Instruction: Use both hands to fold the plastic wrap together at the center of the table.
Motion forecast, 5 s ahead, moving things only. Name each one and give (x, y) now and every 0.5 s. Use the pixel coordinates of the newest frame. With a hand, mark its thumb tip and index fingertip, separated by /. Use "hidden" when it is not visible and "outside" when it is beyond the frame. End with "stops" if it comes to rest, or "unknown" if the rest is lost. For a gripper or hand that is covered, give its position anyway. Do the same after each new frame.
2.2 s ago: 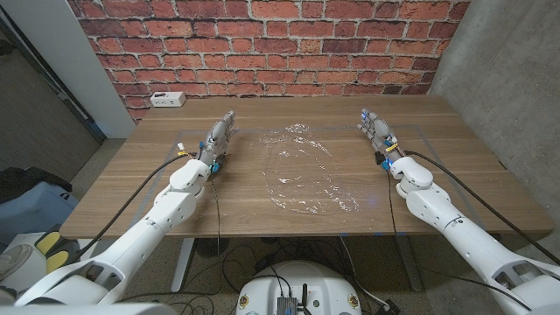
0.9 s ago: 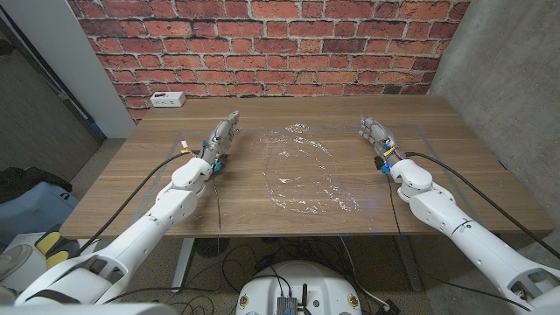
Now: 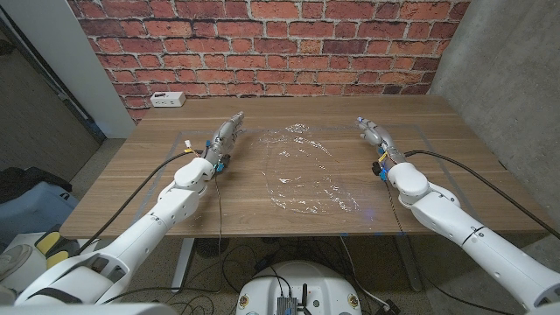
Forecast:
left robot hand: (242, 112)/(244, 130) (246, 113)/(248, 130) (250, 114)/(250, 131) (254, 117)/(254, 133) (258, 119)/(257, 134) (261, 120)/(258, 135) (263, 122)/(260, 136) (266, 123)/(261, 137) (268, 125)/(262, 137) stops
right robot hand: (361, 136)/(359, 119) (357, 128)/(357, 120) (355, 130)/(355, 122) (352, 134)/(355, 125) (350, 139)/(353, 128) (349, 143)/(350, 132) (347, 148)/(348, 136) (344, 150)/(344, 138) (340, 152)/(340, 141) (336, 158)/(337, 147) (334, 167)/(334, 157)

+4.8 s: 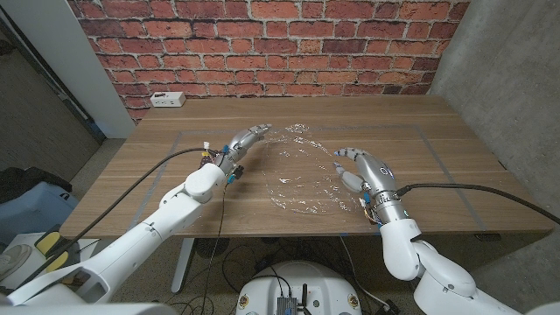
right robot hand: (335, 164)/(335, 153) (333, 173)/(332, 163) (330, 181)/(329, 172) (327, 188)/(325, 180) (325, 195)/(322, 186) (322, 202)/(318, 193) (321, 207)/(318, 197) (320, 211)/(318, 201) (324, 214)/(320, 203) (323, 213)/(318, 206) (322, 206)/(319, 201)

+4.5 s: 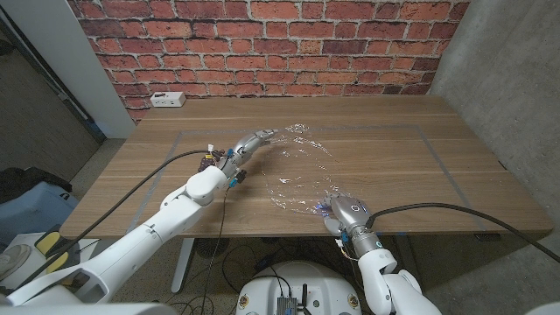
clear plastic wrap: (303, 171) (302, 169) (302, 167) (300, 162) (299, 157) (297, 153) (296, 149) (295, 146) stops
left robot hand: (277, 131)/(270, 143) (276, 132)/(268, 143) (274, 132)/(266, 144) (278, 139)/(270, 143) (282, 149)/(275, 146) (284, 153)/(275, 151) (279, 152)/(271, 151) (276, 152)/(268, 149) (274, 152)/(270, 146) (273, 152)/(271, 143) (272, 158)/(268, 143)
right robot hand: (323, 213)/(318, 206) (322, 206)/(319, 201) (320, 200)/(320, 196) (324, 193)/(323, 188) (326, 184)/(326, 179) (325, 172)/(326, 167) (325, 161)/(325, 155) (324, 151)/(324, 145) (322, 143)/(322, 138) (319, 136)/(319, 130) (317, 128)/(317, 123)

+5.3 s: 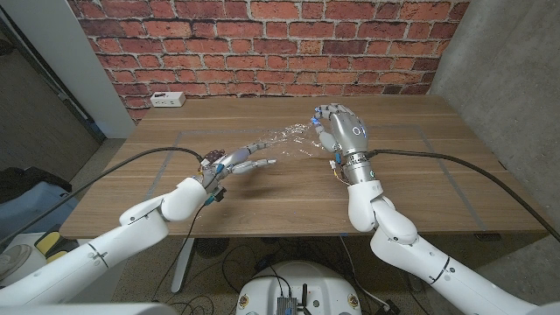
clear plastic wrap: (293, 142) (292, 141) (291, 140) (289, 139) (287, 139) (285, 139) (282, 140) (280, 140) (278, 141) (278, 142) (284, 144)
left robot hand: (276, 161)/(269, 145) (279, 164)/(270, 151) (276, 166)/(266, 155) (273, 167)/(263, 159) (268, 167)/(259, 161) (264, 168)/(253, 163) (262, 171)/(251, 166) (260, 173)/(249, 169) (258, 175)/(247, 171) (258, 173)/(247, 167) (263, 168)/(254, 159)
right robot hand: (315, 123)/(315, 118) (308, 120)/(308, 115) (302, 115)/(302, 110) (295, 110)/(295, 106) (291, 106)/(292, 102) (288, 104)/(289, 100) (285, 106)/(285, 102) (281, 107)/(281, 104) (279, 109)/(278, 105) (285, 111)/(281, 106) (296, 113)/(292, 105)

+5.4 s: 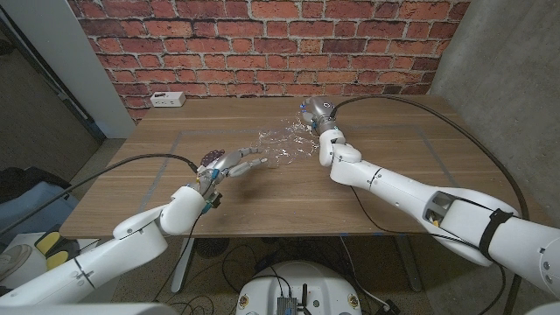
left robot hand: (267, 159)/(262, 151) (271, 154)/(266, 146) (272, 152)/(271, 143) (272, 155)/(273, 144) (273, 157)/(276, 149) (275, 159)/(279, 153) stops
right robot hand: (302, 113)/(302, 107) (316, 119)/(315, 113) (320, 125)/(318, 120) (324, 130)/(322, 124) (323, 135)/(322, 127) (323, 139)/(323, 130) (323, 143)/(323, 133) (321, 144)/(326, 135) (321, 146)/(328, 140) (320, 149)/(328, 144) (318, 151)/(326, 144)

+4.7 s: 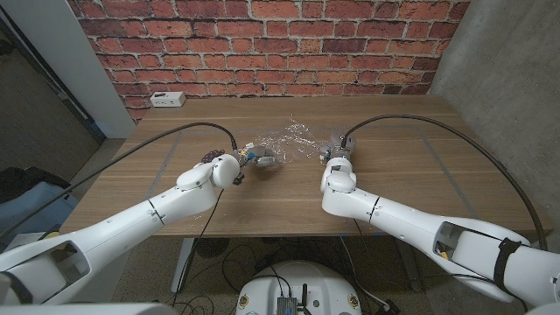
clear plastic wrap: (291, 144) (291, 144) (289, 144) (288, 144) (285, 144) (282, 144) (279, 144) (276, 143) (272, 143) (269, 143) (266, 144)
right robot hand: (319, 151)/(327, 144) (318, 151)/(325, 144) (314, 150)/(320, 142) (312, 145)/(314, 139) (307, 141)/(308, 134) (298, 141)/(298, 133) (290, 140)/(289, 133) (282, 141)/(280, 133) (276, 143)/(274, 136) (271, 147)/(268, 140) (270, 150)/(268, 144)

